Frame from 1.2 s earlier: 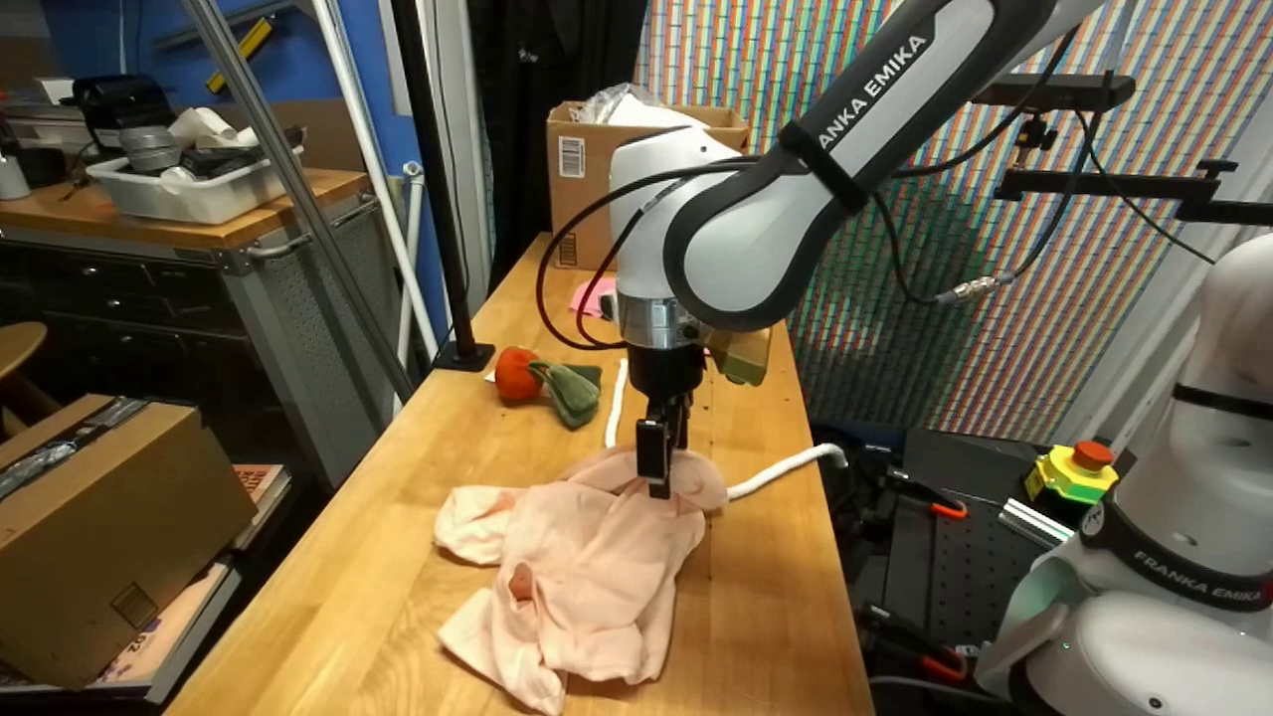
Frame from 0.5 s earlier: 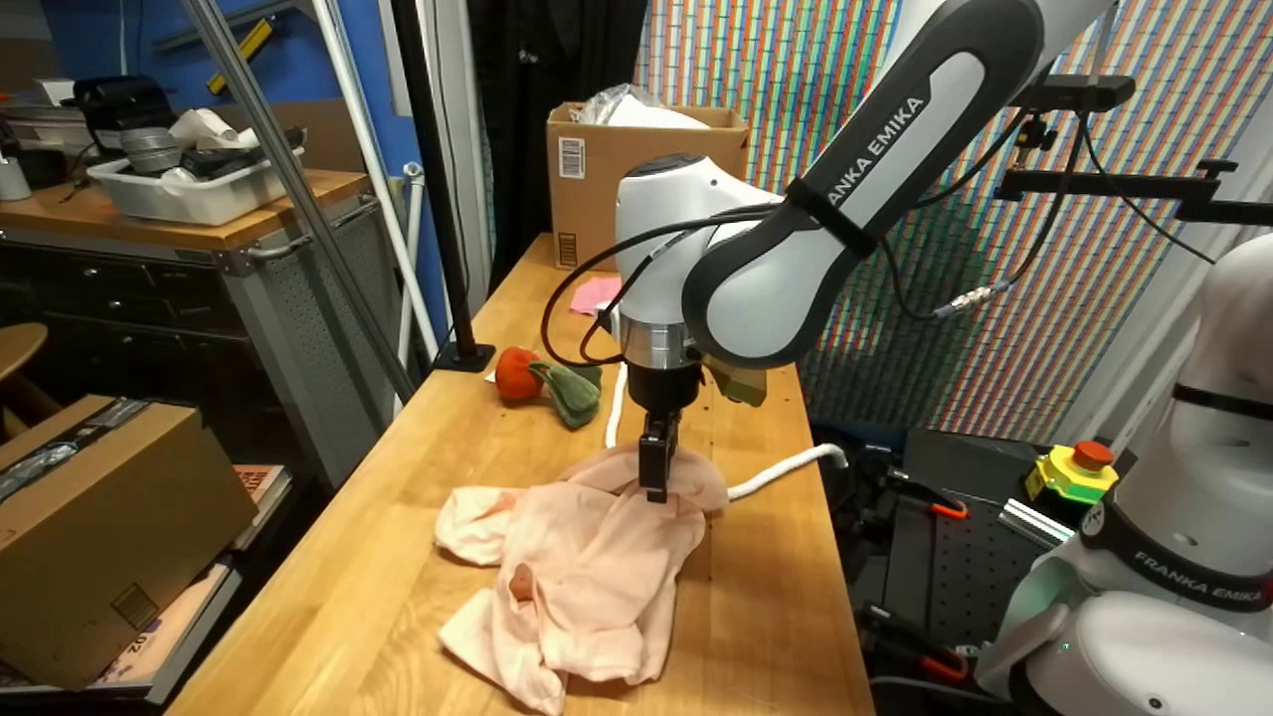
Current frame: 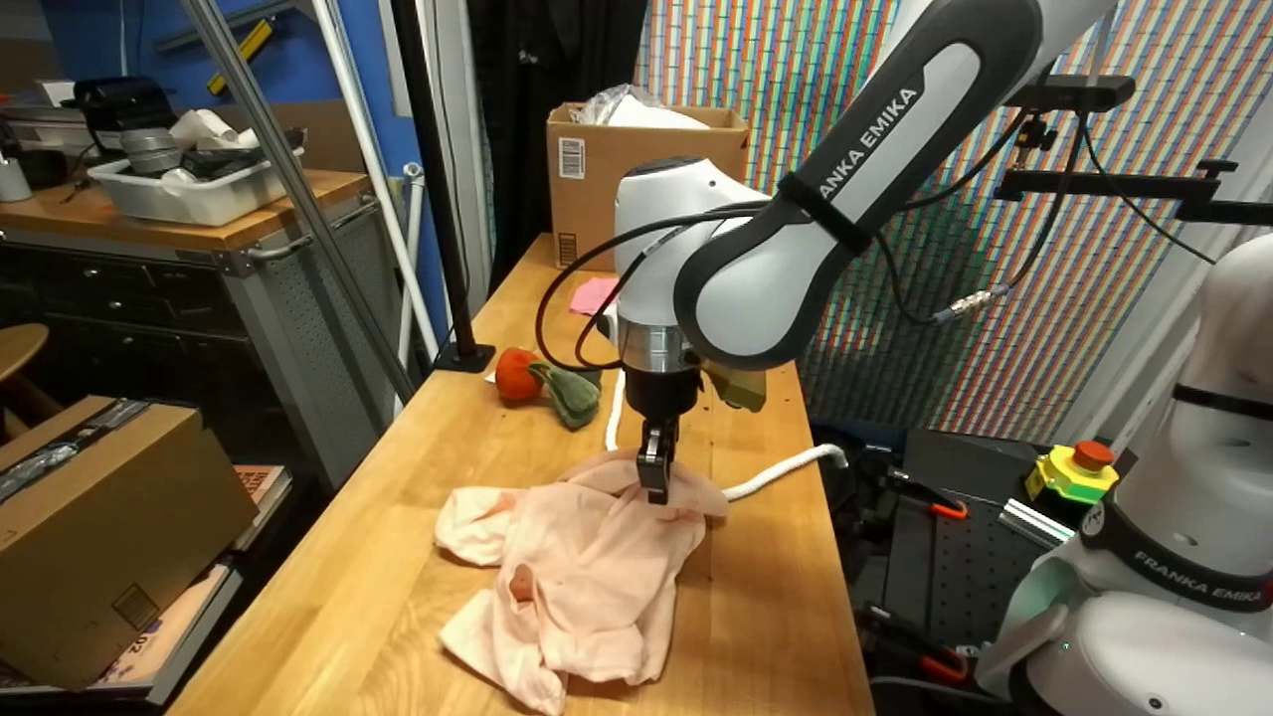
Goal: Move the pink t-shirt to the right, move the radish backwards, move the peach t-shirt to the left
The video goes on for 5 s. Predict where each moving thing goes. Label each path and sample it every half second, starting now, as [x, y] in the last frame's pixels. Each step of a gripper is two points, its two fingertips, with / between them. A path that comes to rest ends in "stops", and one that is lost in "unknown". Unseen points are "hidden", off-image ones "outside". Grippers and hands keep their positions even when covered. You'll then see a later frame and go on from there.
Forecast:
peach t-shirt: [583, 569] [581, 574] [579, 578] [576, 584] [560, 593] [540, 602] [518, 610] [496, 619] [485, 626] stops
gripper: [662, 480]/[658, 500] [654, 509]/[654, 511] [645, 517]/[645, 518] [596, 523]/[596, 524] [509, 511]/[508, 511] [437, 515]/[435, 515] [383, 581]/[380, 581] [337, 630]/[334, 630] [370, 612]/[347, 622] [450, 524]/[411, 562] [567, 406]/[548, 446]

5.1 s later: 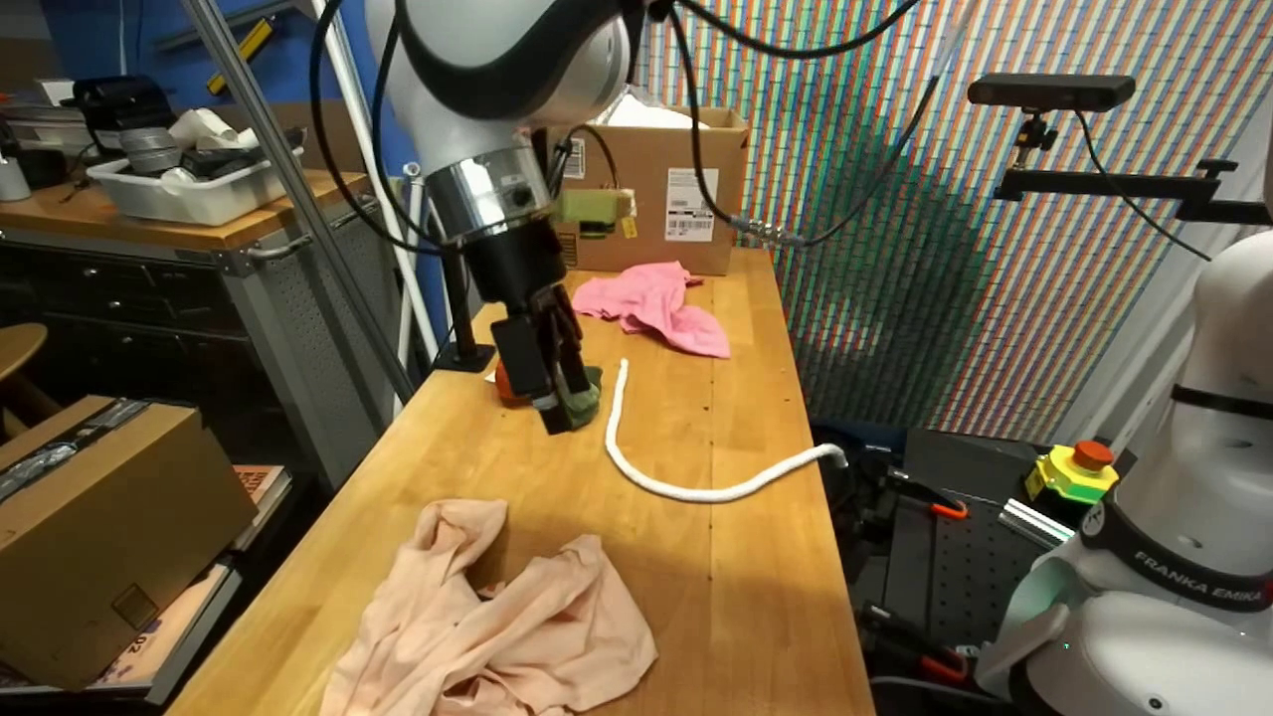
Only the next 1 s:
gripper: [579, 393]/[562, 431] [648, 311]/[646, 348] [709, 270]/[717, 315]

